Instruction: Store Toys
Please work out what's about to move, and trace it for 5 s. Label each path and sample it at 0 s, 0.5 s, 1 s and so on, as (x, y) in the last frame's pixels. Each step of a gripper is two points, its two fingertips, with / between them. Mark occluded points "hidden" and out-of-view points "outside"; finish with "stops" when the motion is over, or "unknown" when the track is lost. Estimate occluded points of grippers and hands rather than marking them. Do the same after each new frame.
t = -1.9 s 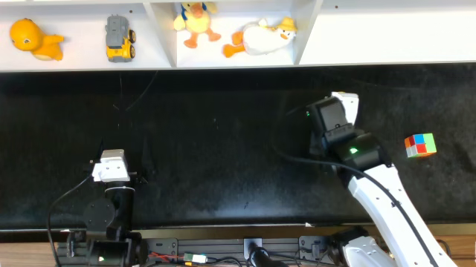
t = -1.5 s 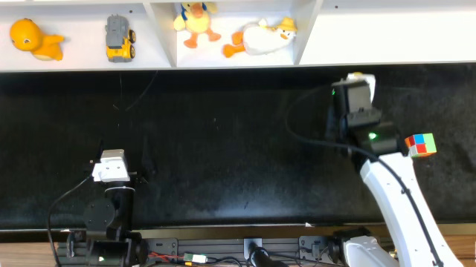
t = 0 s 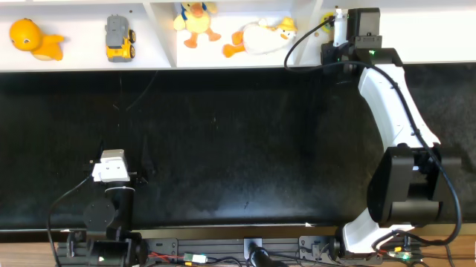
robot's right gripper: (333, 52)/(337, 52) (331, 55)/(335, 54) (326, 56)/(338, 54) (324, 68)/(342, 65) (323, 105)/(362, 99) (334, 119)/(375, 113) (337, 117)/(381, 112) (353, 125)/(396, 122) (399, 167)/(443, 162) (434, 191)/outside (442, 178)/outside

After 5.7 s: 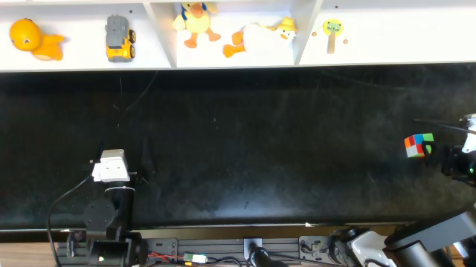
multicolored puzzle cube: (420, 145) (420, 145) (420, 145) (420, 145) (420, 145) (420, 145) (421, 144) (430, 123) (427, 77) (419, 54) (411, 42)
robot's right gripper: (424, 146)/(461, 143) (422, 154)/(458, 153) (413, 155)/(449, 152) (407, 152)/(442, 147) (407, 154)/(440, 149) (413, 153)/(434, 151) (416, 152)/(433, 150) (429, 132)/(448, 129) (417, 86)/(438, 80) (417, 65)/(437, 60) (407, 50)/(426, 45)

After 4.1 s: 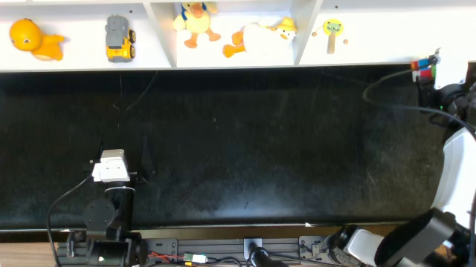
multicolored puzzle cube: (426, 70) (418, 52) (411, 41) (407, 39) stops
robot's right gripper: (420, 81)/(441, 76) (415, 61)/(435, 56) (406, 50)/(425, 46) (403, 46)/(421, 42) (402, 48)/(421, 45) (398, 49)/(427, 45) (392, 51)/(431, 46) (376, 69)/(417, 60) (325, 78)/(367, 65) (314, 108)/(354, 98) (314, 125)/(355, 119)

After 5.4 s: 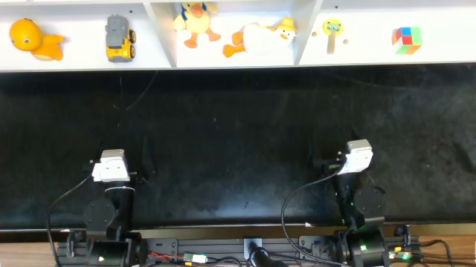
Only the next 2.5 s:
robot's right gripper: (314, 136)/(353, 130) (326, 135)/(366, 133) (330, 133)/(371, 132) stops

